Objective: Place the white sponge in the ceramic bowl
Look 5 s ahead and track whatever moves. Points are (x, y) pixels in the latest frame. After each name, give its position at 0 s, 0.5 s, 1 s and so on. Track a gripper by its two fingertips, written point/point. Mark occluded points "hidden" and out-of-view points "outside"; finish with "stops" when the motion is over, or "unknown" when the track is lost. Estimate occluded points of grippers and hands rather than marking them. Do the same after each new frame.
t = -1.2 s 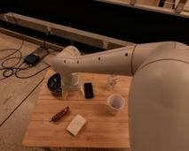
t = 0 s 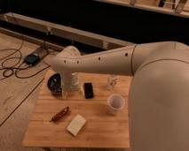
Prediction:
white sponge: (76, 125) (76, 125) (76, 125) (76, 125) (76, 125) (76, 125) (76, 125) (77, 126) (76, 126) (75, 122) (72, 111)
robot's right gripper: (65, 100)/(84, 97) (65, 100)/(84, 97) (65, 100)/(84, 97) (66, 101)/(84, 100) (67, 111)/(85, 110) (69, 117)/(86, 117) (70, 119)/(87, 119) (72, 122)/(88, 122) (76, 123)/(82, 123) (78, 121)/(79, 121) (79, 113)/(80, 113)

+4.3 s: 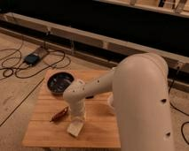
white sponge: (76, 127) (73, 116) (71, 105) (67, 92) (63, 81) (62, 78) (62, 78) (61, 77) (62, 77) (61, 79) (61, 81)
robot's right gripper: (78, 122)/(79, 122) (79, 117)/(80, 117) (76, 105)/(77, 105) (69, 87)/(70, 87) (65, 77)/(66, 77) (64, 74)/(65, 74) (64, 74)/(65, 74) (63, 74)/(64, 74) (63, 73)/(64, 73) (62, 75)/(63, 75) (57, 79)/(68, 77)

